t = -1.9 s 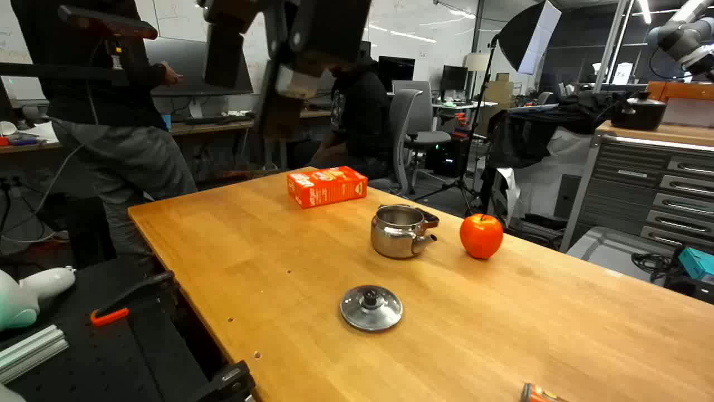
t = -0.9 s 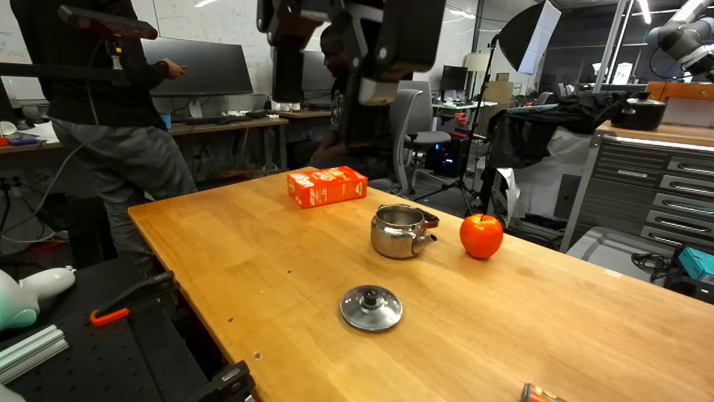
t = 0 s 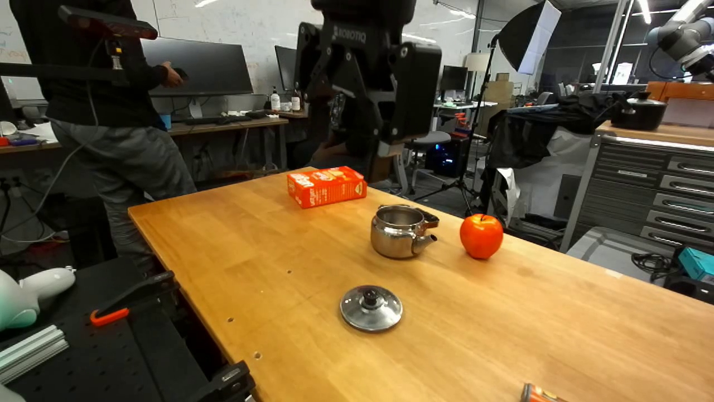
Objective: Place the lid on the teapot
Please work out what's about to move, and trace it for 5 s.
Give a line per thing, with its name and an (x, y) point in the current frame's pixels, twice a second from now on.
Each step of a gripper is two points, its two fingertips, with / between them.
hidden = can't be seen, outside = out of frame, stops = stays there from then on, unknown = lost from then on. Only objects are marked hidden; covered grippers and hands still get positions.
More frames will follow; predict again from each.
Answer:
gripper: (376, 182)/(320, 146) (400, 211)/(347, 178) (396, 240)/(350, 203) (388, 259)/(345, 222) (388, 281)/(349, 243) (392, 293)/(355, 256) (396, 311)/(360, 271) (390, 309)/(355, 270) (384, 306)/(354, 273) (371, 301)/(361, 289) (373, 302)/(362, 290)

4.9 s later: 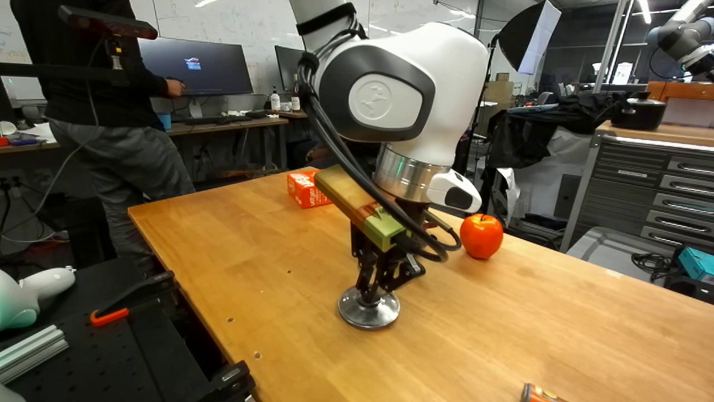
steel lid with black knob: (369, 306) (372, 306) (362, 271) (350, 234) (364, 170) (383, 140) (397, 131) (401, 153) (406, 174) (400, 184) (402, 193)
gripper: (372, 301)/(362, 290) (376, 300)/(365, 289) (368, 276)/(356, 265) (355, 229)/(342, 220) (369, 160)/(355, 153) (390, 116)/(376, 110) (409, 118)/(396, 112) (418, 140)/(406, 134) (413, 169)/(401, 163) (407, 179)/(396, 173) (407, 189)/(396, 183)

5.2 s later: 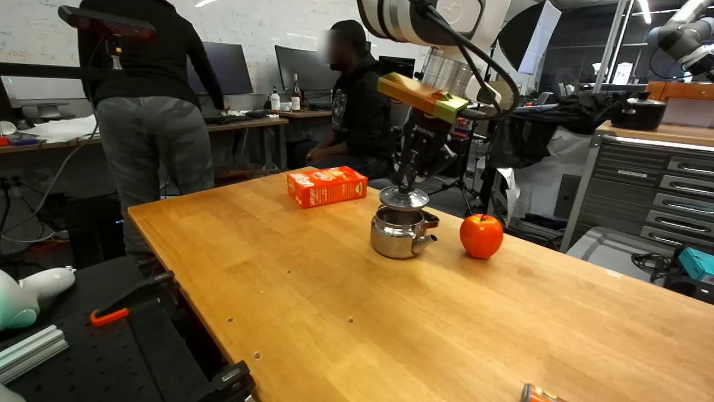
steel lid with black knob: (404, 198) (401, 202) (397, 207) (401, 208) (405, 211) (403, 212) (397, 210) (398, 212) (397, 218) stops
gripper: (409, 192)/(399, 186) (405, 200)/(395, 194) (402, 202)/(392, 196) (406, 202)/(395, 196) (412, 207)/(401, 201) (411, 207)/(400, 201) (403, 204)/(392, 198) (404, 206)/(393, 200) (403, 213)/(392, 207) (409, 218)/(384, 205) (415, 185)/(372, 167)

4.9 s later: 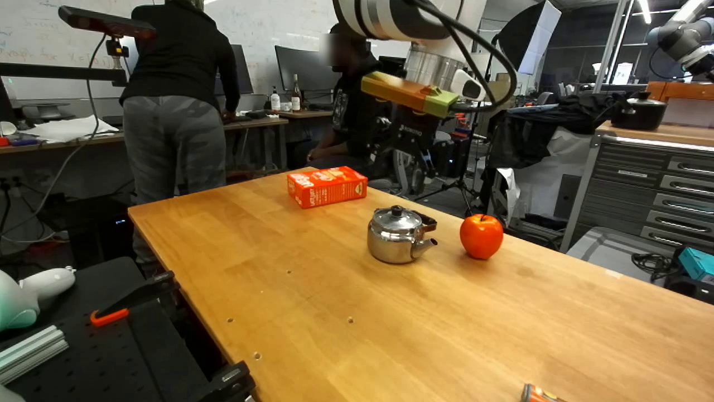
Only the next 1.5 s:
gripper: (417, 196)/(377, 178) (401, 169)/(348, 151) (360, 196)/(298, 172) (354, 196)/(292, 172)

